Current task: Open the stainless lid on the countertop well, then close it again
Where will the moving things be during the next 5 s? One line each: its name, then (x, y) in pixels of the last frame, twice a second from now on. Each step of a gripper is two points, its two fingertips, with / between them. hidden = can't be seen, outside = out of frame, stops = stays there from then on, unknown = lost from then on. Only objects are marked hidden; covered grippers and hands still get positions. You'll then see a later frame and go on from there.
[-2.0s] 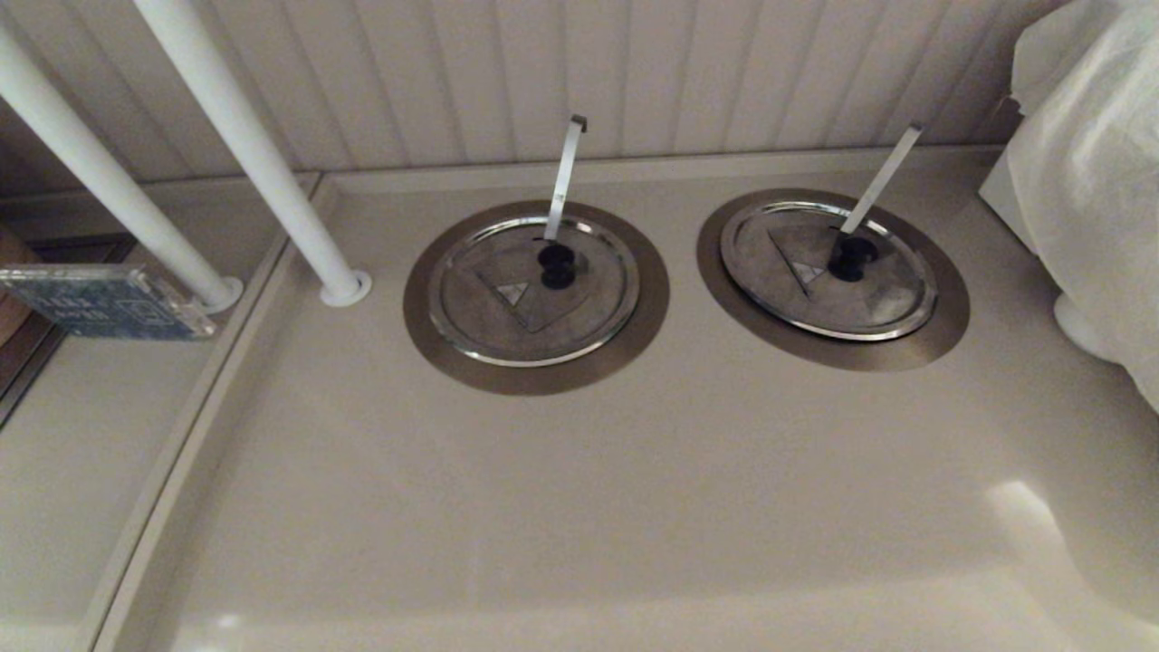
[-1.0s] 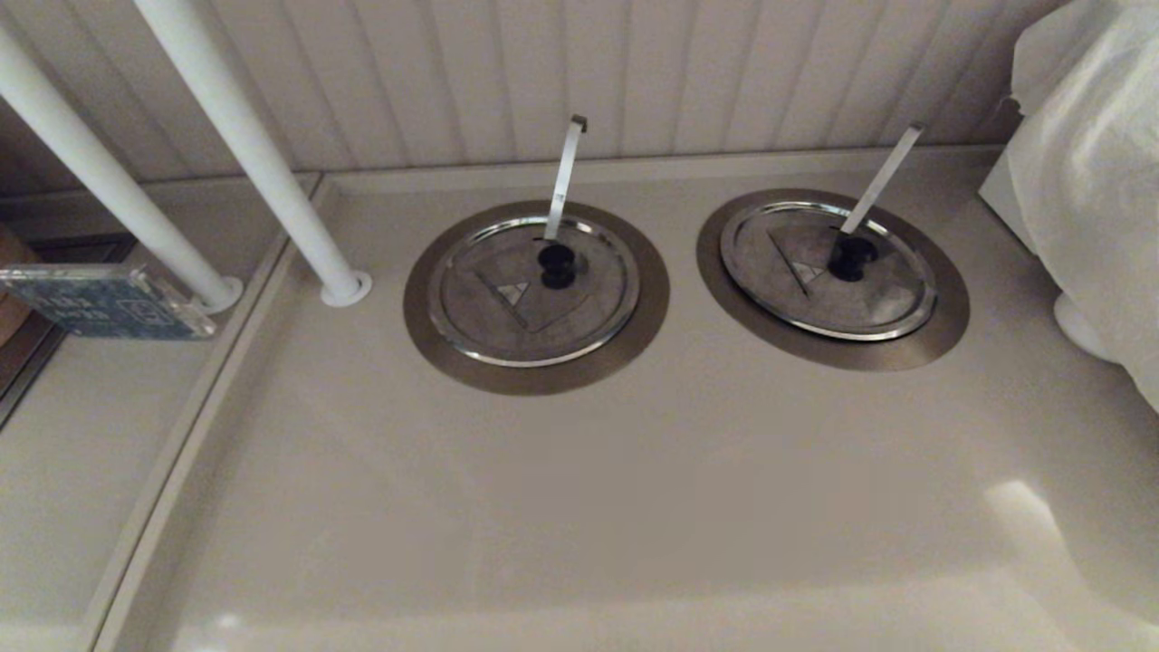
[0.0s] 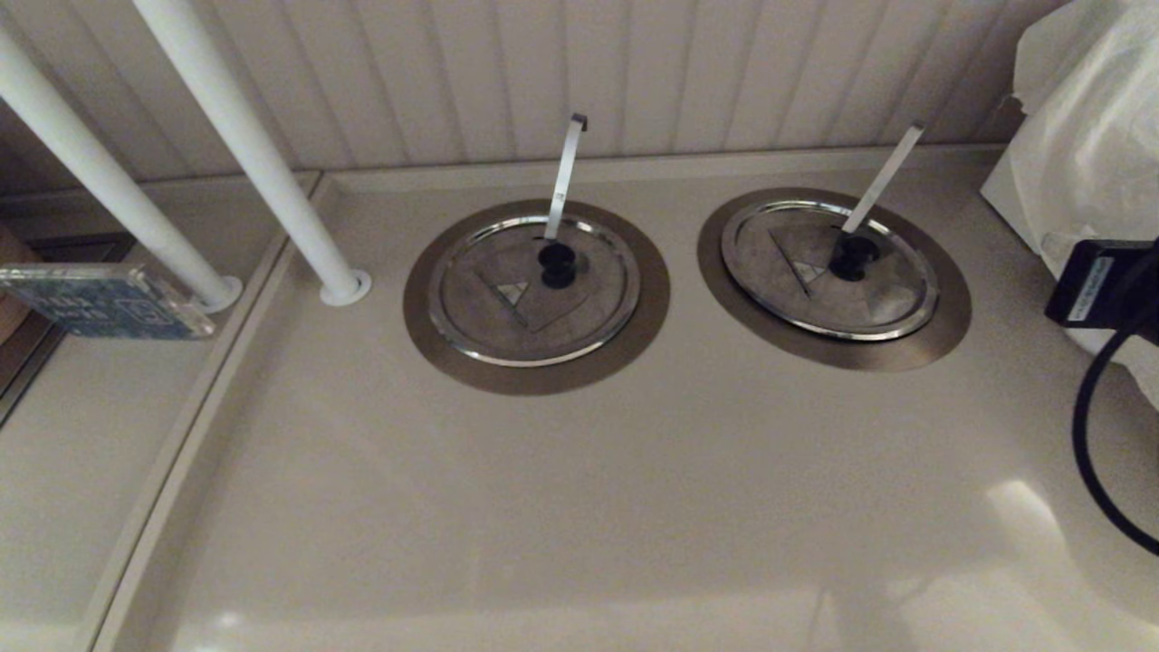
robot's right gripper: (1049, 244)/(1052, 244) (929, 240)/(970, 238) (878, 207)/(952, 216) (853, 207)/(919, 223) (832, 218)/(895, 233) (818, 231)/(880, 245) (810, 237)/(872, 251) (815, 227)/(877, 242) (810, 222)/(874, 237) (805, 212)/(870, 227) (797, 209)/(863, 223)

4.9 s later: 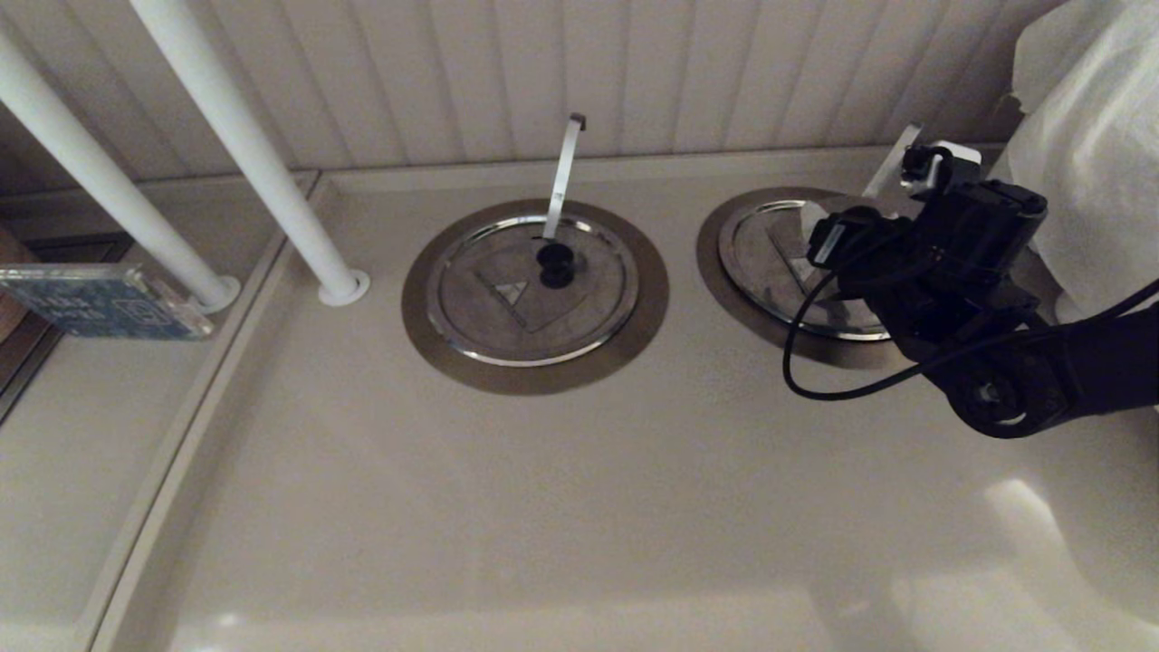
stainless hinged lid with black knob: (828, 248) (826, 244) (824, 241) (819, 237) (815, 234) (811, 232) (807, 231) (806, 230) (806, 230) (805, 230) (782, 241)
robot's right gripper: (798, 210)/(863, 224) (791, 207)/(856, 220) (787, 204)/(854, 217) (779, 202)/(847, 214) (767, 203)/(836, 213) (744, 215)/(814, 222) (724, 225)/(795, 231) (691, 251)/(764, 250) (817, 149)/(910, 146) (883, 164)/(962, 168) (814, 206)/(880, 215)

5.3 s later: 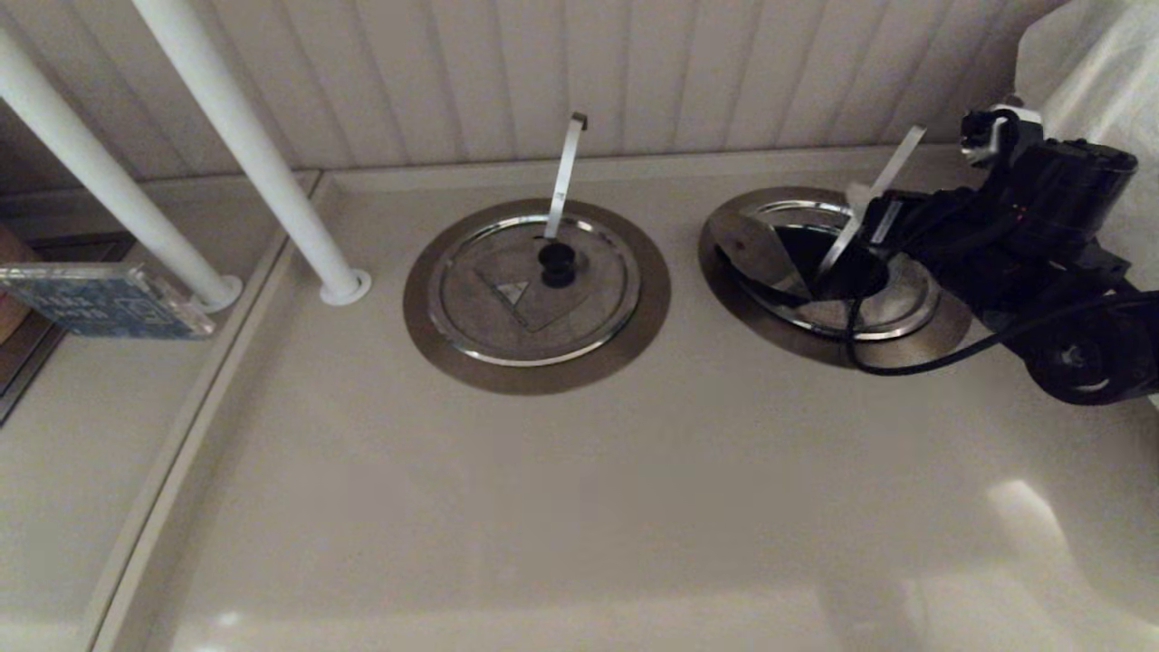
steel ladle with hooked handle: (871, 194) (871, 194) (871, 194) (871, 194) (872, 191) (880, 179) (891, 162) (897, 152) (892, 156) stops
robot's right gripper: (852, 188)/(921, 198) (848, 195)/(915, 200) (834, 187)/(896, 192) (822, 194)/(880, 201) (844, 194)/(849, 194) (847, 186)/(849, 186) (860, 155)/(863, 156) (843, 173)/(846, 173) (868, 173)/(871, 173) (845, 167)/(848, 167) (857, 176)/(860, 176)

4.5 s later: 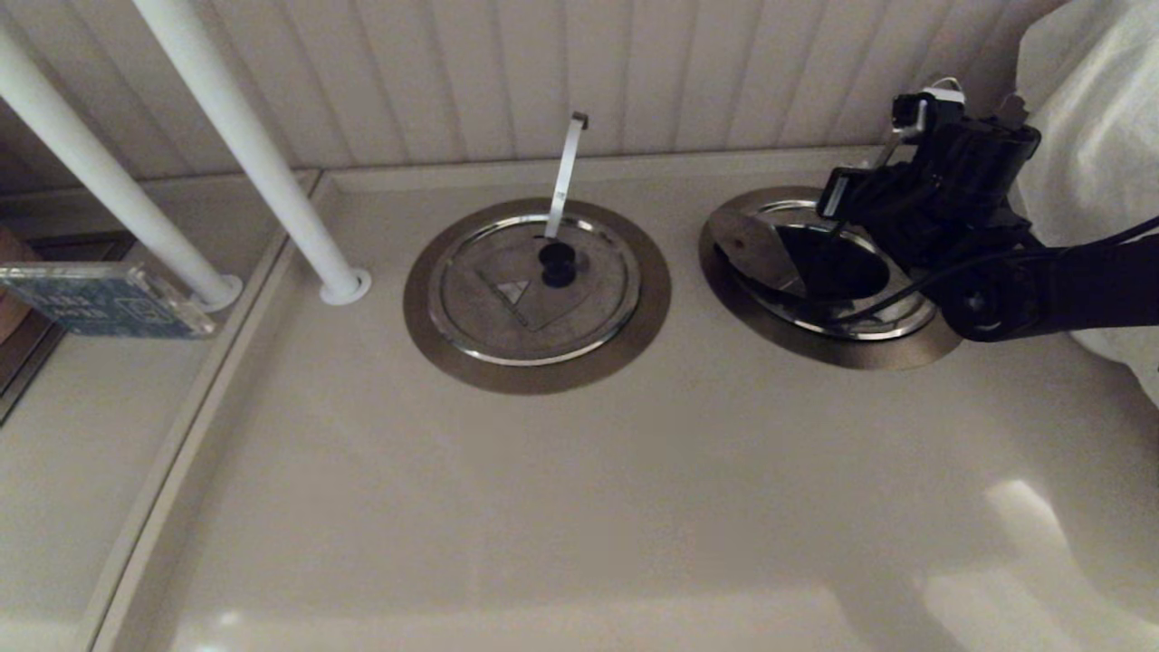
steel ladle with hooked handle: (887, 161) (896, 163) (904, 165) (902, 167) (900, 170) (897, 172) (893, 174) (893, 173) (893, 172) (886, 181) (880, 190)
robot's right gripper: (845, 167)/(848, 168) (859, 177)/(863, 177) (866, 169)/(869, 169) (838, 173)/(841, 173) (853, 184)/(856, 184) (857, 180)/(860, 180) (849, 186)/(852, 186) (847, 184)/(850, 185) (829, 185)/(871, 188) (825, 195)/(896, 190) (831, 210)/(919, 197)

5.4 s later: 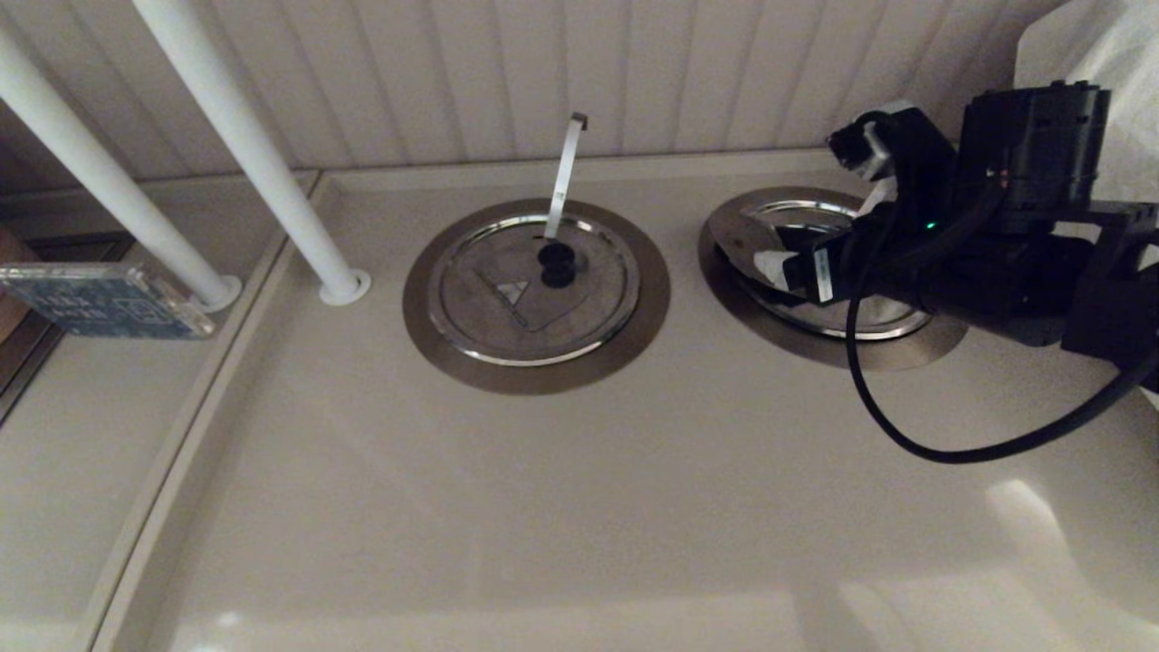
stainless hinged lid with black knob: (761, 252) (759, 252) (757, 250) (773, 242) (798, 243) (835, 256) (835, 266) stops
robot's right gripper: (762, 255)/(855, 223) (723, 278)/(813, 242) (725, 277)/(813, 244) (751, 243)/(845, 212) (805, 205)/(909, 172) (856, 174)/(972, 141) (876, 156)/(998, 127) (954, 164)/(1031, 151) outside outside outside

